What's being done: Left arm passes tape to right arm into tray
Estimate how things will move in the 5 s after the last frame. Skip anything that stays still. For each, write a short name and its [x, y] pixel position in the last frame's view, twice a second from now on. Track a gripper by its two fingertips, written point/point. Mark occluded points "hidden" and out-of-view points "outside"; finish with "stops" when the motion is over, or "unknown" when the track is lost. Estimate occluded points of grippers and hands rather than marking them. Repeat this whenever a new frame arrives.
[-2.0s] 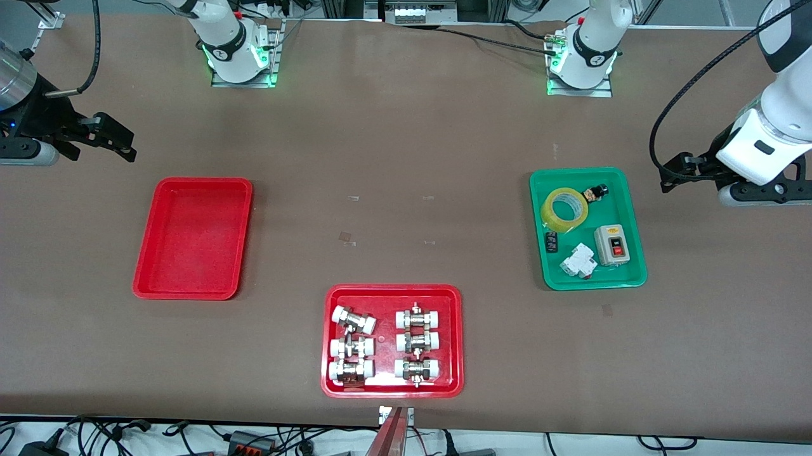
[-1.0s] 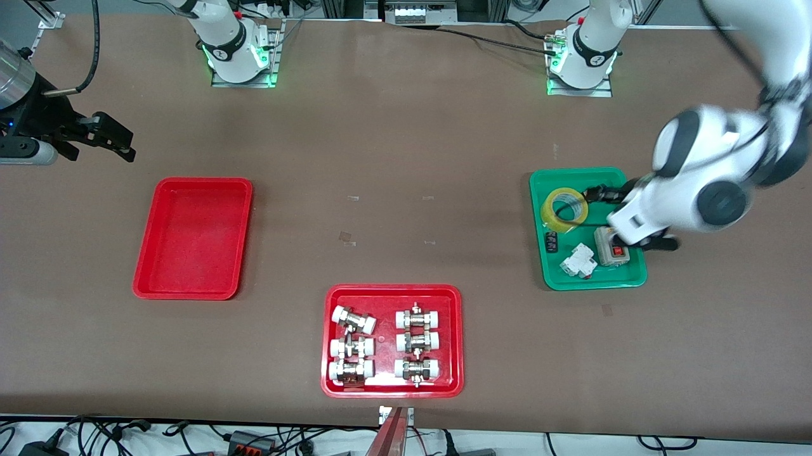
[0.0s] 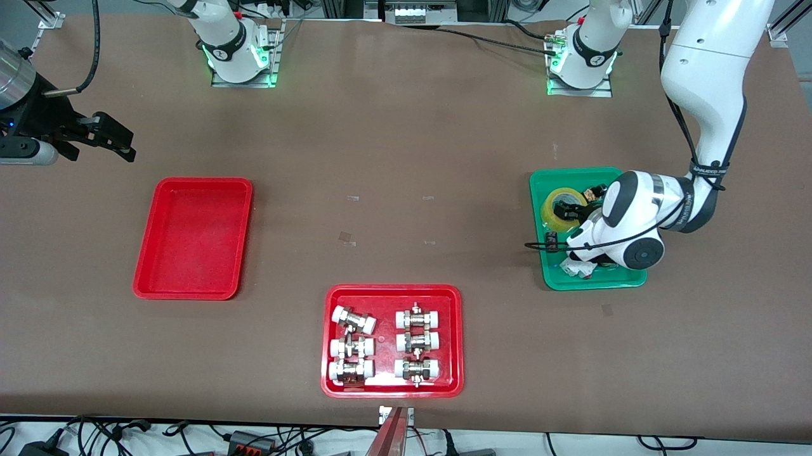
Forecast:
yellow tape roll: [565, 209] [564, 208] [565, 206] [567, 201] [511, 193] [414, 208] [362, 218] [336, 226] [332, 233] stops
robot's left gripper: [560, 204]/[593, 206] [559, 202]/[588, 202] [576, 198]/[585, 198] [584, 197]/[593, 197] [532, 188]/[541, 190] [432, 201]/[440, 202] [371, 206]/[379, 205] [349, 215]/[356, 212] [344, 219]/[350, 215] stops
robot's right gripper: [79, 156]/[131, 157] [79, 156]/[131, 158] [79, 156]/[131, 158] [79, 156]/[131, 158] [79, 156]/[131, 158] [99, 158]/[147, 159] [178, 181]/[211, 170] [246, 219]/[270, 205] [284, 244]/[307, 230] [298, 249]/[321, 236] [309, 248]/[323, 239]

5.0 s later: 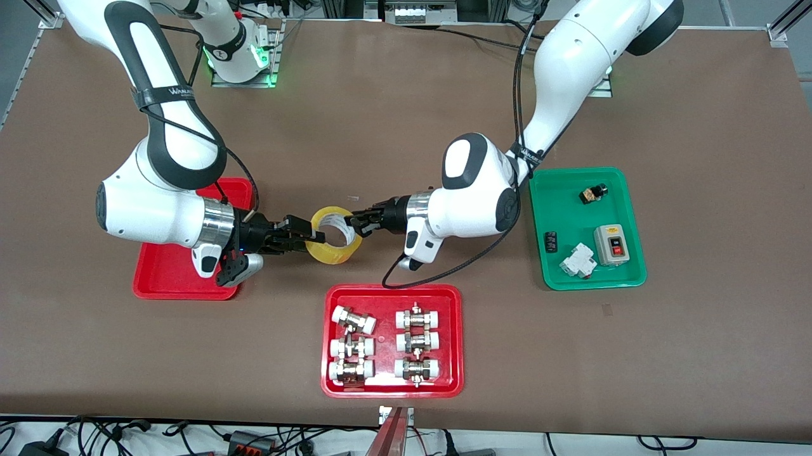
yellow tape roll: [334, 236] [334, 239] [329, 249] [293, 252] [216, 237] [208, 230] [204, 230] [201, 232] stops
robot's left gripper: [345, 221]/[351, 217] [345, 222]/[351, 218] [370, 243]/[391, 226] [521, 233]/[556, 229] [628, 210]/[679, 210] [647, 198]/[695, 193] [670, 195]/[719, 188] [667, 189]/[715, 183] stops
robot's right gripper: [308, 248]/[323, 239] [308, 248]/[322, 239] [308, 249]/[322, 240] [269, 257]/[282, 250] [188, 234]/[197, 228] [184, 227]/[190, 219] [169, 236]/[183, 221] [135, 248]/[164, 226] [109, 198]/[154, 187] [86, 159]/[138, 153] [75, 157]/[127, 155]

